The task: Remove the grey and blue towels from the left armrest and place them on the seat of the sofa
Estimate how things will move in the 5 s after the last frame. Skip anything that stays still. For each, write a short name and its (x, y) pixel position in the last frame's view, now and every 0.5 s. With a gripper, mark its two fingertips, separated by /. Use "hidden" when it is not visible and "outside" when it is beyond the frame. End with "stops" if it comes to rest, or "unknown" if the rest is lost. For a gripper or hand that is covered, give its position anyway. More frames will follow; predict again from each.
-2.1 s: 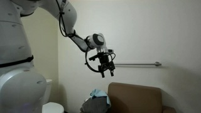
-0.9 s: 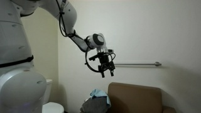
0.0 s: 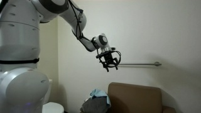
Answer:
gripper: (117, 70)/(109, 72) (115, 75)/(107, 77) (109, 82)/(101, 83) (107, 87)/(100, 88) (107, 89)/(100, 91) (107, 92)/(102, 93) (105, 94)/(104, 95) (104, 93)/(102, 94) (104, 91)/(99, 92) (102, 91)/(96, 93) (101, 91)/(94, 94)

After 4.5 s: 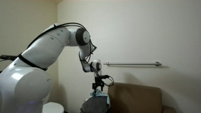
grey towel: (95, 105) (95, 105) (95, 105) (96, 105) (97, 103) (101, 102) (107, 101) (109, 103) (110, 107) (112, 109) (115, 111)
light blue towel: (101, 96) (101, 96) (101, 96) (102, 96) (104, 94) (108, 92) (113, 91) (116, 94) (117, 99) (116, 102) (115, 106)
gripper: (102, 91)/(96, 93) (101, 91)/(94, 94) (99, 95)/(95, 97) (98, 95)/(97, 96) (100, 92)/(99, 92) (102, 89)/(102, 89) (108, 86)/(107, 86) (112, 88)/(111, 88) (112, 94)/(111, 95) (115, 100)/(114, 100) (116, 100)/(114, 100)

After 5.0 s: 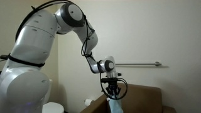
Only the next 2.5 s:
gripper: (116, 100)/(114, 100) (118, 99)/(110, 98) (114, 99)/(105, 98) (109, 101)/(99, 99) stops

